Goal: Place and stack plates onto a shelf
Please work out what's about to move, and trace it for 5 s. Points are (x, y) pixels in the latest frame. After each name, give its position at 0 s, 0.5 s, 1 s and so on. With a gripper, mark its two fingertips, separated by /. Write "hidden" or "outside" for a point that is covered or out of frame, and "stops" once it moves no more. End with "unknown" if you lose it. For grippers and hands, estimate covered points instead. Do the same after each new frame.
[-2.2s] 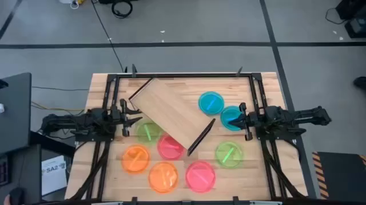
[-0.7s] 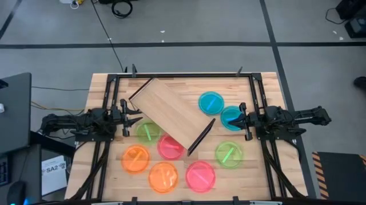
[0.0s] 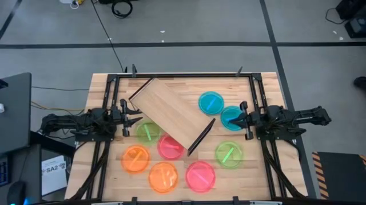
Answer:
robot's right gripper: (229, 121)/(229, 121) (234, 115)/(234, 114) (240, 114)/(237, 107) (240, 103)/(239, 96) (244, 79)/(248, 74) (239, 64)/(246, 60) (220, 67)/(225, 65) (216, 77)/(220, 75) (218, 92)/(222, 90) (218, 98)/(221, 96) (217, 100)/(220, 98)

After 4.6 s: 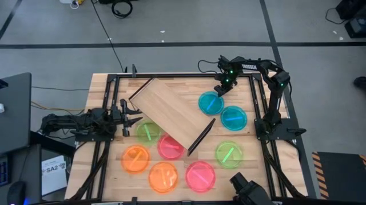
translucent blue plate: (211, 103) (211, 103) (211, 104) (212, 104) (213, 102) (216, 96) (218, 86) (216, 81) (208, 92) (200, 104) (193, 115)
robot's right gripper: (218, 98)/(221, 96) (217, 100)/(220, 98) (219, 99)/(220, 99) (220, 99)/(220, 99) (222, 97)/(222, 97) (225, 90)/(225, 90) (229, 81)/(229, 81) (228, 76)/(228, 76) (220, 85)/(220, 85) (209, 95)/(209, 95) (202, 108)/(202, 108)

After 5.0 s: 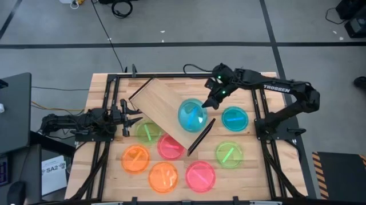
translucent blue plate: (193, 115) (188, 120) (188, 122) stops
robot's left gripper: (142, 113)/(143, 117) (142, 113)/(143, 117) (142, 113)/(143, 117) (142, 113)/(143, 117) (142, 113)/(143, 117) (142, 113)/(143, 117) (142, 113)/(143, 117) (142, 113)/(143, 117) (138, 109)/(138, 113) (132, 108)/(133, 112) (125, 118)/(127, 121)
robot's right gripper: (202, 108)/(202, 108) (197, 112)/(197, 112) (198, 114)/(198, 114) (198, 114)/(198, 114) (197, 114)/(198, 113) (196, 113)/(197, 112) (196, 112)/(197, 110) (196, 107)/(197, 104) (204, 94)/(205, 91) (212, 91)/(213, 87) (212, 92)/(214, 88)

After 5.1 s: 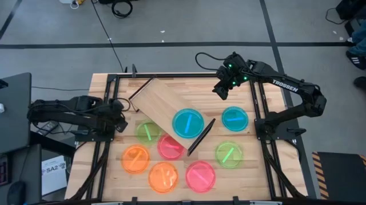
robot's left gripper: (123, 120)/(125, 123) (124, 121)/(127, 123) (132, 129)/(135, 131) (133, 131)/(136, 132) (135, 131)/(138, 132) (135, 131)/(137, 132) (135, 132)/(136, 132) (135, 132)/(135, 132) (135, 133)/(135, 133) (135, 132)/(135, 132) (132, 131)/(132, 131)

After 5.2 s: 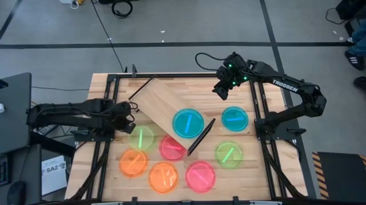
translucent green plate: (141, 138) (148, 129) (155, 119) (162, 108) (161, 106) stops
robot's left gripper: (129, 132)/(129, 132) (133, 126)/(133, 126) (141, 118)/(141, 118) (148, 108)/(148, 108) (145, 104)/(145, 104) (146, 105)/(146, 104) (146, 104)/(146, 104) (144, 105)/(147, 104) (144, 105)/(148, 104) (143, 103)/(147, 102) (141, 108)/(144, 108)

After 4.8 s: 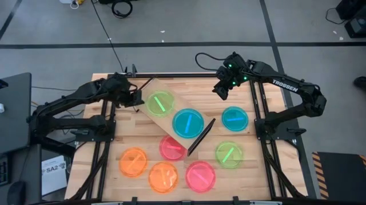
robot's left gripper: (141, 104)/(144, 103) (140, 118)/(142, 120) (135, 136)/(137, 138) (129, 140)/(131, 144) (130, 144)/(132, 148) (131, 144)/(132, 148) (132, 143)/(133, 147) (132, 143)/(133, 147) (133, 145)/(134, 149) stops

